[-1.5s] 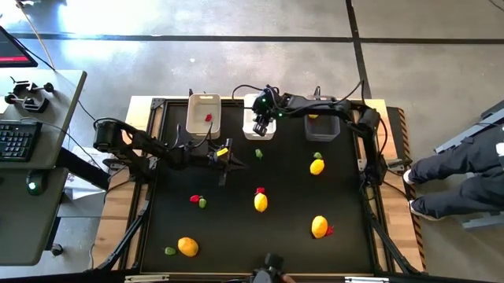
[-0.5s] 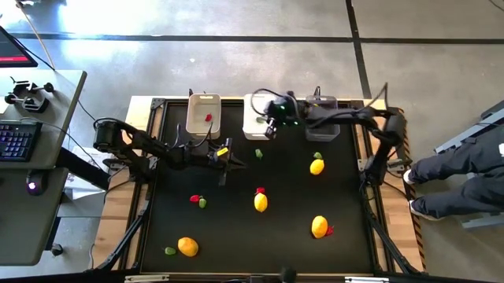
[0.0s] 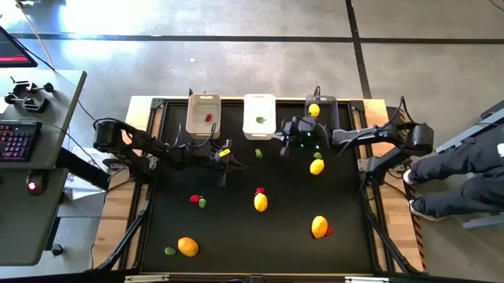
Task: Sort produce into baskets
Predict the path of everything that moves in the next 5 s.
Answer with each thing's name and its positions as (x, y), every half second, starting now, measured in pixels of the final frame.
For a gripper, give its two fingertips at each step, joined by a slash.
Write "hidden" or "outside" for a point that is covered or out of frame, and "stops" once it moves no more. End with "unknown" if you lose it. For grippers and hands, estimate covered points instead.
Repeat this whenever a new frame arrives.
red strawberry: (194, 199) (194, 199) (194, 199) (194, 199) (194, 199) hidden hidden (202, 177) (207, 130) (207, 118) hidden
left gripper: (247, 167)/(247, 168) (231, 172)/(228, 176) (216, 177)/(209, 184) (204, 186)/(195, 194) (200, 194)/(190, 201) (199, 195)/(191, 201) (198, 196)/(192, 200) (205, 175)/(200, 180) (209, 127)/(206, 134) (209, 115)/(207, 121) (202, 108)/(206, 118)
right gripper: (272, 136)/(272, 134) (273, 144)/(273, 142) (273, 153)/(273, 151) (274, 158)/(274, 157) stops

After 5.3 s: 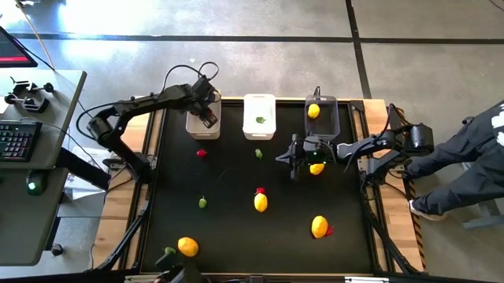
left gripper: (198, 105)/(205, 116) (211, 112)/(218, 124) (219, 133)/(220, 139) (231, 137)/(232, 144) (235, 144)/(235, 149) (239, 151)/(239, 153) (234, 157)/(234, 159) (232, 161)/(232, 163) (233, 161)/(233, 164) (233, 166)/(233, 168) (225, 176)/(224, 179)
right gripper: (276, 160)/(276, 158) (276, 160)/(276, 158) (276, 160)/(276, 158) (276, 160)/(276, 158) (275, 159)/(275, 157) (275, 158)/(275, 156) (271, 163)/(271, 161) (272, 177)/(272, 175) (276, 190)/(276, 187) (275, 192)/(275, 189) (266, 188)/(266, 186)

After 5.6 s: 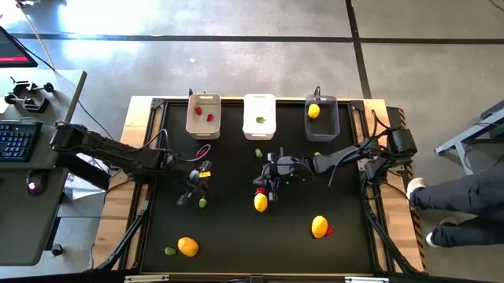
left gripper: (209, 191)/(206, 193) (206, 198)/(203, 200) (203, 204)/(200, 206) (198, 201)/(195, 204) (198, 201)/(195, 203) (205, 190)/(202, 192) (216, 174)/(214, 176) (225, 156)/(225, 159) (224, 148)/(224, 150) (223, 144)/(223, 147) (223, 143)/(223, 146)
right gripper: (253, 183)/(253, 181) (248, 187)/(248, 185) (245, 191)/(245, 189) (247, 191)/(247, 189) (247, 190)/(247, 189) (251, 185)/(251, 183) (256, 174)/(257, 171) (259, 162)/(262, 155) (258, 160)/(263, 149) (257, 158)/(262, 150) (258, 146)/(261, 140)

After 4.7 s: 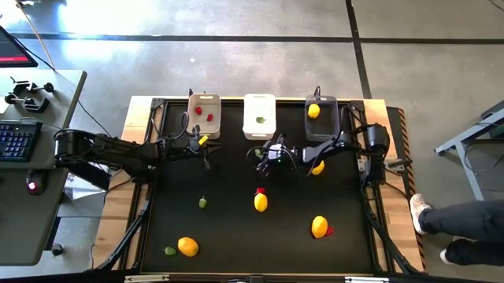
small green pepper: (258, 154) hidden hidden hidden hidden hidden (264, 114) stops
left gripper: (223, 144)/(223, 146) (223, 143)/(223, 146) (222, 143)/(222, 145) (222, 142)/(222, 144) (222, 142)/(222, 144) (222, 141)/(222, 144) (223, 145)/(223, 148) (226, 155)/(225, 157) (220, 173)/(218, 175) (208, 194)/(204, 198) (198, 216)/(188, 223)
right gripper: (257, 157)/(261, 151) (258, 139)/(261, 132) (258, 120)/(261, 114) (259, 114)/(263, 107) (259, 117)/(265, 108) (257, 120)/(262, 111) (265, 141)/(266, 137) (272, 152)/(272, 150) (274, 157)/(274, 156) (274, 160)/(274, 159) (273, 162)/(273, 161)

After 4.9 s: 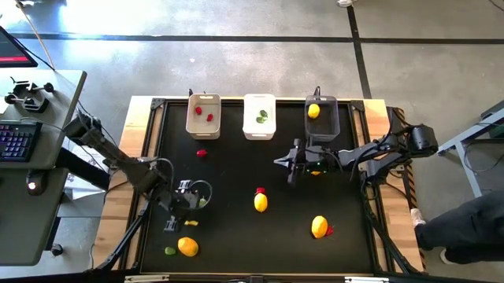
yellow lemon: (187, 247) (187, 247) (187, 247) (190, 247) (192, 246) (199, 238) (222, 219) (236, 182) (246, 149) stops
left gripper: (199, 212)/(191, 218) (195, 233)/(178, 244) (197, 240)/(178, 250) (197, 241)/(181, 251) (199, 240)/(185, 251) (206, 232)/(192, 243) (225, 211)/(216, 225) (237, 174)/(234, 189) (245, 140)/(246, 156) stops
right gripper: (273, 162)/(273, 160) (273, 163)/(273, 161) (274, 163)/(274, 161) (275, 163)/(275, 162) (274, 164)/(274, 162) (274, 166)/(274, 164) (273, 165)/(273, 164) (266, 163)/(267, 156) (257, 159)/(259, 146) (253, 161)/(256, 147) (253, 160)/(255, 145)

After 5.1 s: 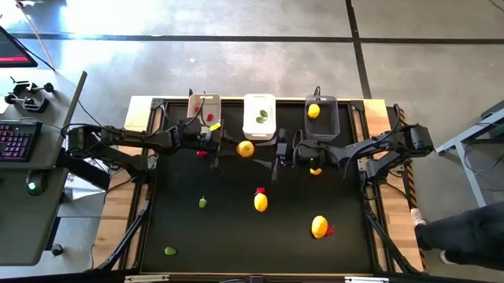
right gripper: (253, 160)/(255, 145) (257, 158)/(255, 146) (252, 156)/(255, 146) (246, 163)/(251, 144) (244, 163)/(249, 145) (242, 163)/(246, 146) (239, 164)/(243, 147) (271, 145)/(275, 129) (303, 126)/(306, 112) (311, 127)/(314, 112) (316, 128)/(318, 112)

